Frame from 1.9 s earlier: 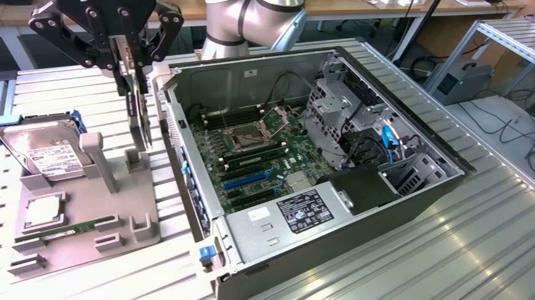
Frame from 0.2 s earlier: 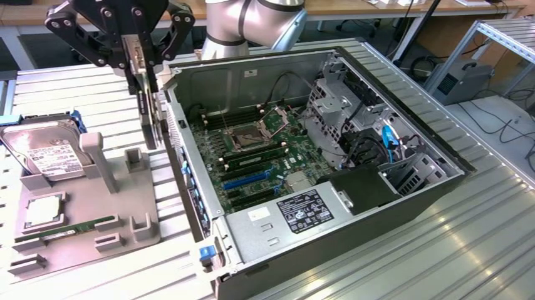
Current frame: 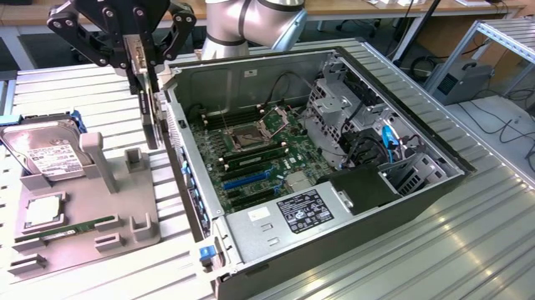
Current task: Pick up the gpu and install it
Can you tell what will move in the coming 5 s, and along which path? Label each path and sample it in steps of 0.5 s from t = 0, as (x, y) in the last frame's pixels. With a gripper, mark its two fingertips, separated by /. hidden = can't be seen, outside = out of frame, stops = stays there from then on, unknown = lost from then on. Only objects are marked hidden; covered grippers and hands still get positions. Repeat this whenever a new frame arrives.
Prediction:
graphics card: (148, 104) (153, 103) (169, 101) (187, 99) (201, 98) (209, 97) (212, 96) (217, 96) (222, 96) (226, 95) (230, 95)
gripper: (152, 87)/(138, 89) (156, 87)/(142, 89) (163, 86)/(149, 88) (184, 83)/(171, 85) (201, 82)/(188, 83) (210, 81)/(197, 82) (214, 80)/(202, 82) (218, 80)/(206, 81) (222, 79)/(210, 81) (226, 79)/(214, 80) (230, 79)/(218, 80)

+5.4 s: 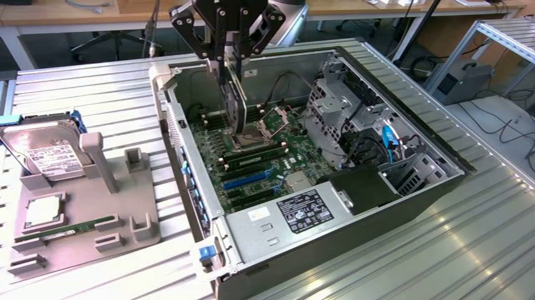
graphics card: (233, 95) (237, 95) (241, 96) (245, 96) (248, 97) (252, 97) (256, 97) (260, 97) (263, 98) (266, 98) (269, 98)
gripper: (234, 78)/(222, 80) (238, 79)/(226, 80) (242, 79)/(230, 81) (245, 80)/(234, 81) (249, 81)/(237, 82) (252, 81)/(241, 82) (256, 81)/(245, 83) (260, 82)/(249, 83) (263, 82)/(252, 84) (266, 83)/(256, 84) (269, 83)/(259, 85)

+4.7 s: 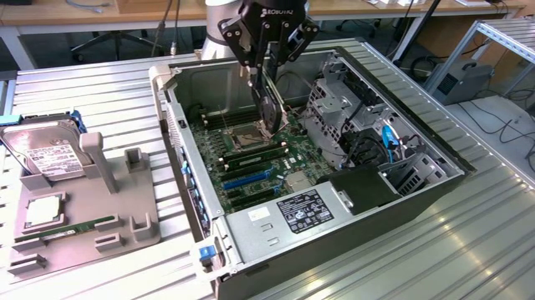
graphics card: (267, 98) (270, 99) (273, 99) (275, 99) (278, 99) (281, 99) (283, 99) (283, 101) (283, 103) (282, 105) (282, 108)
gripper: (267, 83)/(257, 84) (270, 83)/(260, 85) (273, 84)/(262, 85) (275, 84)/(265, 85) (278, 85)/(268, 86) (281, 85)/(271, 86) (284, 85)/(274, 87) (285, 86)/(275, 87) (285, 88)/(275, 90) (284, 92)/(274, 93) (284, 94)/(274, 95)

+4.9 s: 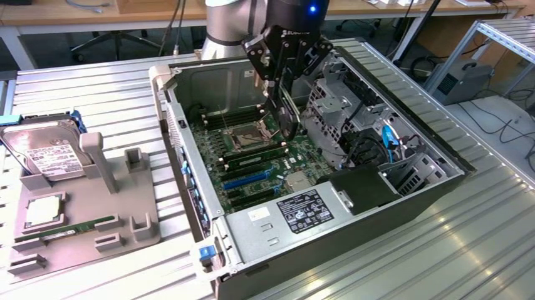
graphics card: (282, 107) (281, 110) (281, 112) (280, 115) (280, 117) (280, 119) (280, 120) (280, 123) (279, 125) stops
gripper: (284, 94)/(274, 95) (283, 96)/(274, 97) (283, 98)/(273, 100) (283, 100)/(273, 102) (282, 104)/(273, 105) (282, 106)/(273, 107) (282, 108)/(273, 109) (282, 110)/(273, 111) (282, 112)/(273, 113) stops

